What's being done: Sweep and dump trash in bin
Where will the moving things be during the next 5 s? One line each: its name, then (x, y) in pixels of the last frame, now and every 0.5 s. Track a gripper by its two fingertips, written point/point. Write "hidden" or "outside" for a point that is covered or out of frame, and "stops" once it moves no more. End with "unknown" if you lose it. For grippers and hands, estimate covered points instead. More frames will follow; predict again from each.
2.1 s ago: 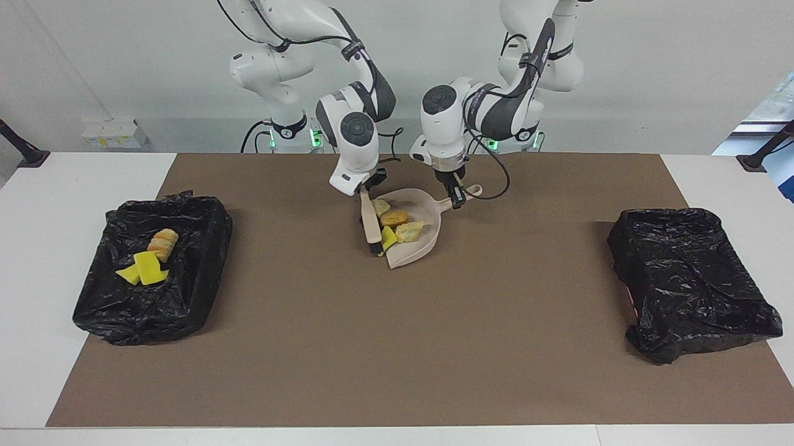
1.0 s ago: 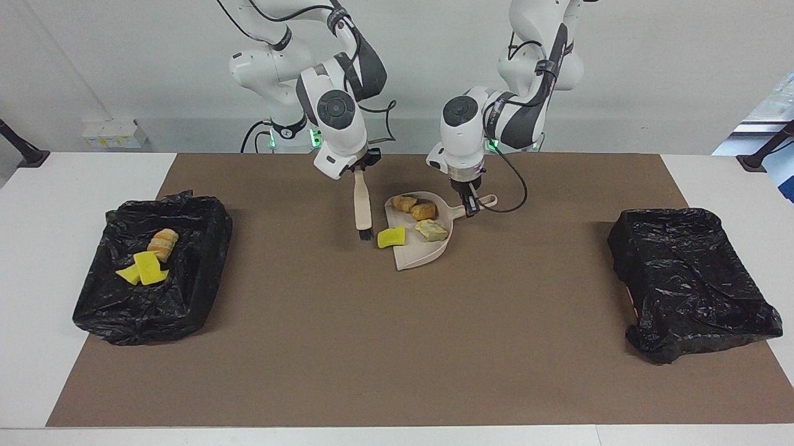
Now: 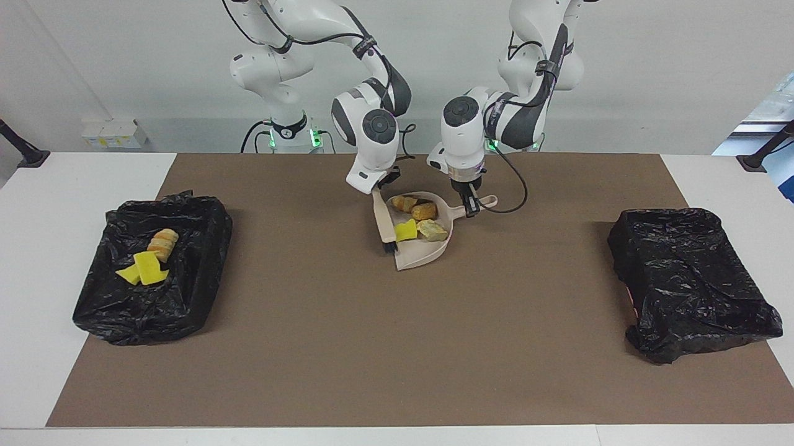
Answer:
beige hand brush: (382, 216) (368, 218) (364, 216) (390, 200) (403, 193) stops
beige dustpan: (424, 228) (430, 229) (449, 236) (512, 232) (594, 225) (674, 228) (717, 239) (743, 250) (764, 242) (742, 235) (640, 262)
yellow sponge piece: (406, 230) (410, 230) (428, 237) (492, 233) (577, 227) (659, 231) (689, 248) (692, 268) (677, 272) stops
striped croissant: (404, 203) (410, 203) (427, 209) (485, 203) (560, 196) (635, 200) (661, 223) (662, 251) (652, 260) stops
brown bread nugget: (424, 212) (429, 212) (447, 218) (508, 211) (586, 203) (662, 205) (694, 219) (701, 234) (648, 228) stops
pale dumpling-like scrap: (432, 230) (436, 232) (455, 240) (521, 235) (607, 227) (690, 229) (721, 242) (724, 257) (694, 268) stops
robot's left gripper: (466, 209)/(469, 217) (471, 211)/(474, 219) (493, 219)/(496, 228) (555, 213)/(559, 222) (643, 196)/(651, 205) (727, 194)/(738, 203) (790, 209)/outside outside outside outside (702, 216)/(714, 226)
robot's right gripper: (370, 189)/(378, 188) (363, 189)/(371, 188) (355, 188)/(363, 187) (390, 174)/(398, 174) (395, 171)/(403, 170) (388, 169)/(413, 168) (361, 167)/(394, 165) (291, 178)/(330, 171) (200, 190)/(244, 187) (181, 168)/(226, 172) (190, 161)/(234, 165)

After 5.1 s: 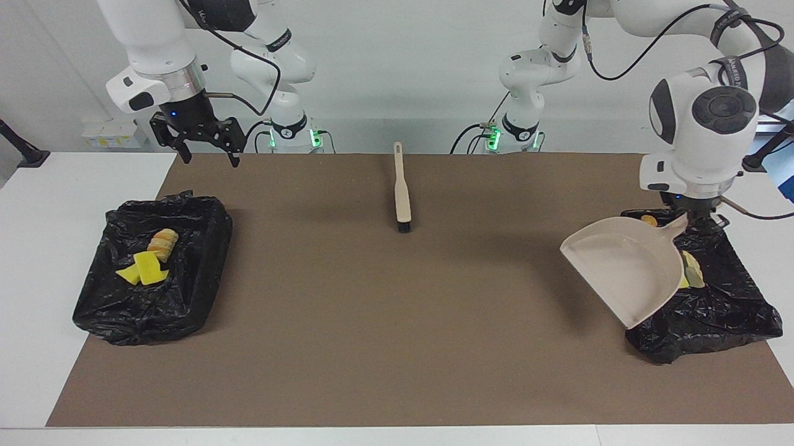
beige dustpan: (629, 265) (531, 284) (460, 299) (432, 304) (408, 307) stops
robot's left gripper: (688, 218)/(700, 228) (558, 230)/(571, 236) (466, 243)/(478, 246) (430, 250)/(442, 251) (401, 257)/(412, 257) (399, 258)/(411, 258) (399, 259)/(413, 259) (409, 256)/(440, 256) (509, 220)/(553, 221) (564, 170)/(610, 171) (577, 139)/(622, 143)

